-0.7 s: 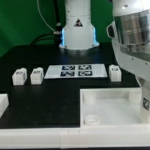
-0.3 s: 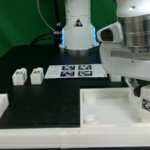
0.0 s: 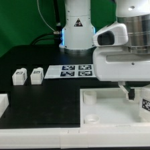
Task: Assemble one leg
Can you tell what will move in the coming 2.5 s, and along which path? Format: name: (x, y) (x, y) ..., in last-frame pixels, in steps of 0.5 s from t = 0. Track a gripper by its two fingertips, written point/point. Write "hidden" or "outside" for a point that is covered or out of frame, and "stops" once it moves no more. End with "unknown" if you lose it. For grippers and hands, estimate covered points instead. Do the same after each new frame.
gripper: (135, 99)/outside (136, 102)/outside (144, 99)/outside (145, 97)/outside (148, 94)/outside outside

